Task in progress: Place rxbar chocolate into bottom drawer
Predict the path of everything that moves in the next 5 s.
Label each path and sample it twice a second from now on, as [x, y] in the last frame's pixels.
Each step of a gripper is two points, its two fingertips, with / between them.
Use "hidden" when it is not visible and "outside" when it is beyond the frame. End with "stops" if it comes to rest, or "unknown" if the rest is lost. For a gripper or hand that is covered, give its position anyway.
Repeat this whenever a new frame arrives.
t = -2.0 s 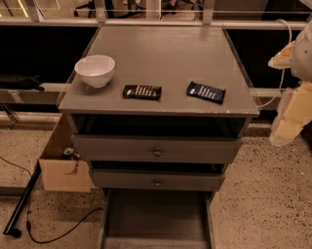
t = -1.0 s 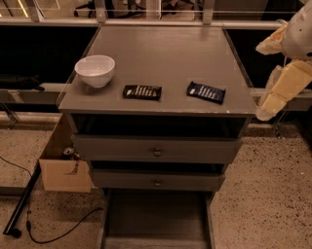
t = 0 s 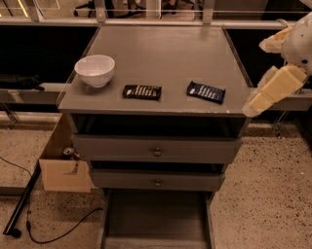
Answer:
robot gripper with yellow fingers: [247, 113]/[260, 45] [222, 103]/[243, 40] [208, 96]/[229, 39] [200, 91]/[219, 40] [194, 91]/[212, 41] [180, 93]/[196, 47] [168, 94]/[181, 52] [162, 97]/[175, 56] [157, 99]/[168, 61] [155, 101]/[165, 67] [153, 101]/[159, 75]

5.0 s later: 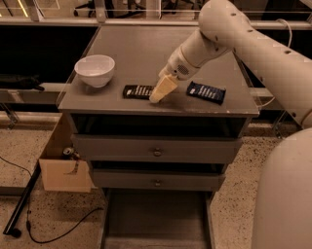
black rxbar chocolate: [142, 92] [140, 92] [138, 92] [138, 92] [147, 92] [157, 91] [163, 93] [163, 93] [163, 93] [163, 96] [163, 97]
robot gripper with yellow fingers: [153, 101]/[159, 75] [154, 95]/[157, 81] [156, 89]/[155, 86] [156, 89]/[155, 86] [164, 86]/[163, 82] [173, 82]/[172, 79] [177, 81]/[176, 78] [177, 81]/[176, 78] [177, 81]/[176, 78] [175, 95]/[185, 61] [175, 100]/[189, 55]

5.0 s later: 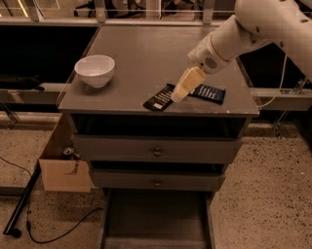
robot gripper with yellow fingers: [175, 100]/[189, 55] [175, 100]/[183, 54] [185, 101]/[179, 53] [193, 99]/[177, 50] [191, 100]/[175, 52] [183, 98]/[161, 52] [174, 96]/[146, 55] [176, 102]/[148, 61] [175, 107]/[147, 66] [170, 105]/[152, 80] [165, 99]/[155, 84]

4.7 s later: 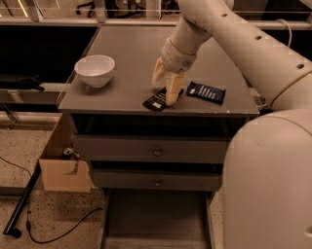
black rxbar chocolate: [163, 97] [159, 92] [160, 91] [167, 93] [176, 99] [183, 105] [197, 118] [211, 146] [212, 165] [208, 171] [203, 178]
robot gripper with yellow fingers: [169, 104]/[155, 84] [163, 96]/[155, 84] [163, 93]/[158, 86] [169, 94]/[166, 90] [176, 101]/[174, 97] [184, 106]/[181, 102] [199, 121]/[196, 116] [216, 150]/[214, 144] [217, 168]/[215, 162] [211, 175]/[210, 169] [205, 181]/[204, 176]

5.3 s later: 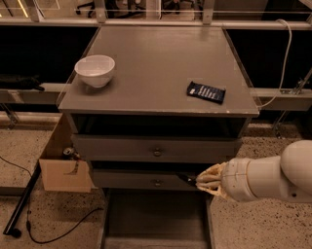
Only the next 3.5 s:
black rxbar chocolate: [195, 182] [184, 194] [180, 194] [159, 221] [150, 221] stops
robot gripper with yellow fingers: [197, 185]/[196, 180] [185, 195]/[185, 190] [180, 195]/[180, 190] [169, 212]/[169, 207] [168, 216]/[168, 212] [168, 217]/[168, 213] [168, 217]/[168, 213] [167, 226]/[169, 204]

